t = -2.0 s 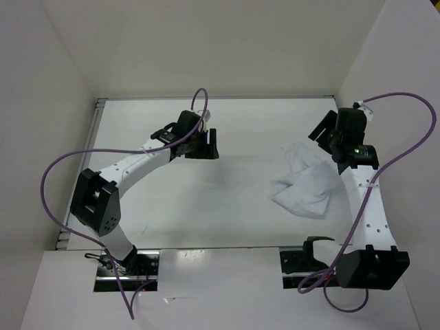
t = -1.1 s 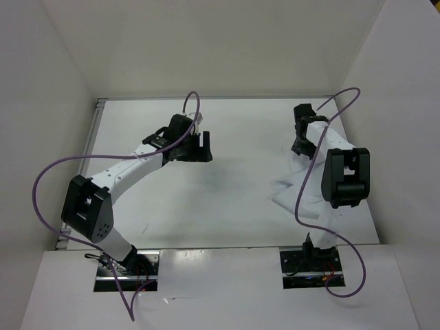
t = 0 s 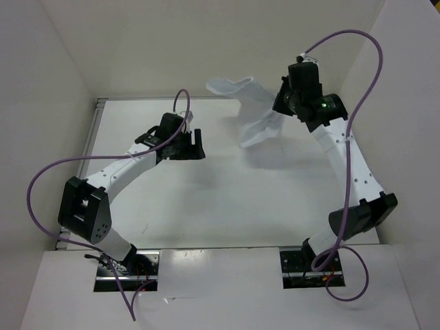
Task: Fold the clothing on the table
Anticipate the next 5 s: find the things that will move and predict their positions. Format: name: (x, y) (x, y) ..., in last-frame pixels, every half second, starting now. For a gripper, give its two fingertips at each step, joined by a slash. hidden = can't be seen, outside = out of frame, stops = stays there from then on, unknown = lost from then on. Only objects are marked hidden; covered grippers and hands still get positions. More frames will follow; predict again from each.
white cloth garment: (254, 111) (247, 138) (249, 149) (249, 150) (249, 150) (250, 150) (250, 150) (247, 142) (243, 128) (235, 157) (232, 172)
robot's left gripper: (187, 156)/(204, 155) (183, 157)/(200, 156) (189, 156)/(205, 155) (206, 139)/(216, 138) (212, 147)/(220, 146) (222, 156)/(223, 155) (222, 160)/(222, 160) (219, 132)/(219, 132) (204, 111)/(204, 111) (182, 137)/(182, 137) (193, 128)/(197, 124)
robot's right gripper: (277, 104)/(277, 104) (284, 149)/(286, 151) (283, 156)/(288, 159) (279, 170)/(287, 174) (291, 168)/(298, 172) (290, 174)/(296, 179) (285, 175)/(290, 179) (291, 136)/(291, 136) (304, 116)/(304, 116) (303, 140)/(303, 140) (270, 128)/(277, 132)

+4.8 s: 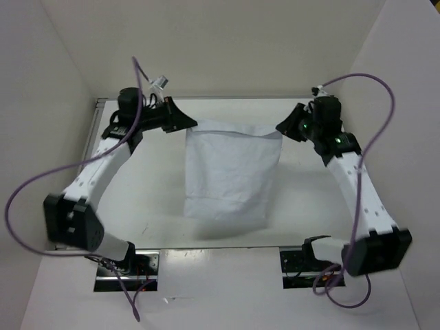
white cloth garment: (230, 172) (234, 172) (235, 173) (235, 173) (236, 169) (236, 166) (236, 165) (236, 164) (235, 164) (235, 164) (232, 159)
robot's left gripper: (196, 123)/(196, 123) (191, 130)/(196, 125) (190, 182)/(198, 180) (192, 200)/(199, 198) (198, 197)/(198, 197) (196, 187)/(196, 187) stops
robot's right gripper: (278, 127)/(280, 128) (268, 126)/(277, 130) (273, 181)/(282, 188) (273, 185)/(282, 192) (273, 190)/(281, 197) (264, 203)/(272, 208) (261, 210)/(262, 211) (262, 205)/(266, 207) (264, 195)/(269, 198) (267, 202)/(271, 204) (269, 191)/(269, 191)

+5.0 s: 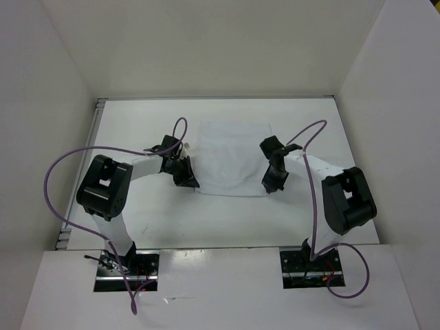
white cloth garment: (232, 159) (230, 161) (228, 164) (226, 167) (224, 165) stops
robot's left gripper: (198, 186)/(198, 186) (194, 159)/(194, 159) (186, 185)/(186, 185) (188, 177)/(188, 177) (187, 165)/(187, 165) (180, 130)/(183, 126) (179, 142)/(180, 141) (179, 148)/(183, 145) (182, 139)/(186, 138) (187, 145)/(190, 145) (191, 146)/(193, 145)
robot's right gripper: (269, 191)/(269, 191) (273, 159)/(273, 159) (271, 191)/(271, 191) (267, 178)/(267, 178) (260, 162)/(260, 162) (264, 126)/(267, 128) (259, 147)/(265, 151) (258, 158)/(264, 160) (254, 153)/(260, 155) (252, 150)/(257, 151) (254, 152)/(254, 152)

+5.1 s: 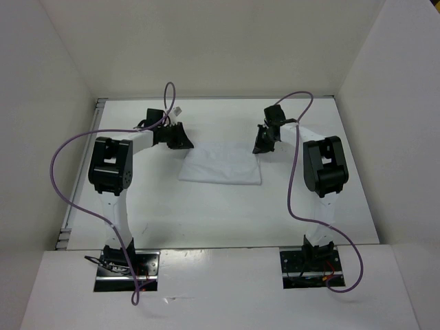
white cloth garment: (221, 164) (223, 164) (221, 153) (218, 145) (218, 144) (218, 144) (217, 144) (215, 145) (219, 149) (222, 152) (224, 155)
robot's left gripper: (192, 147)/(194, 146) (194, 147)/(194, 147) (187, 139)/(187, 139) (188, 122)/(188, 122) (180, 129)/(184, 127) (187, 138)/(191, 136) (189, 143)/(194, 141) (203, 146)/(208, 144) (220, 169)/(220, 169) (222, 166)/(222, 166) (222, 164)/(222, 164)
robot's right gripper: (254, 152)/(254, 152) (256, 149)/(256, 149) (257, 139)/(257, 139) (254, 127)/(254, 127) (252, 126)/(258, 129) (256, 151)/(263, 153) (249, 152)/(255, 155) (247, 155)/(247, 155) (254, 165)/(254, 165) stops

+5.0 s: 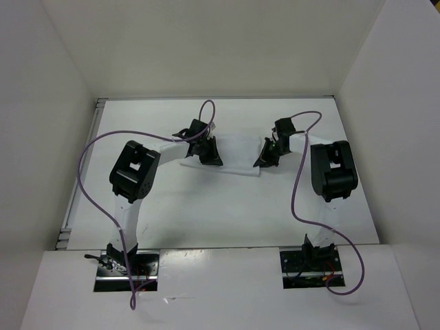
white cloth garment: (224, 155) (230, 164) (225, 165) (221, 166) (219, 168) stops
robot's left gripper: (222, 164)/(222, 164) (242, 177)/(242, 177) (225, 171)/(228, 170) (187, 158)/(187, 158) (194, 166)/(194, 166) (199, 168)/(199, 168) (199, 168)/(199, 168) (192, 168)/(193, 168) (188, 148)/(191, 147) (208, 172)/(210, 171) (194, 175)/(196, 174)
robot's right gripper: (255, 166)/(255, 166) (256, 153)/(256, 153) (250, 155)/(250, 155) (250, 156)/(250, 156) (232, 159)/(232, 159) (214, 162)/(214, 162) (203, 168)/(203, 168) (196, 161)/(200, 162) (209, 137)/(214, 138) (223, 152)/(223, 152) (224, 164)/(224, 164)

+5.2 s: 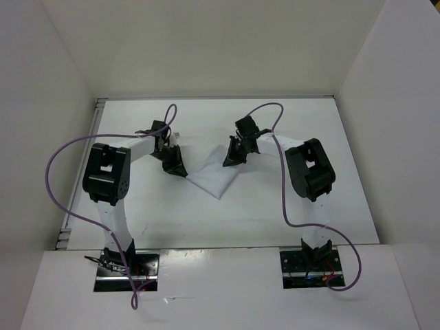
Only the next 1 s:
robot's left gripper: (185, 176)/(186, 175) (175, 148)/(184, 146) (171, 177)/(179, 175)
robot's right gripper: (224, 165)/(224, 165) (228, 149)/(237, 151) (245, 175)/(261, 181)

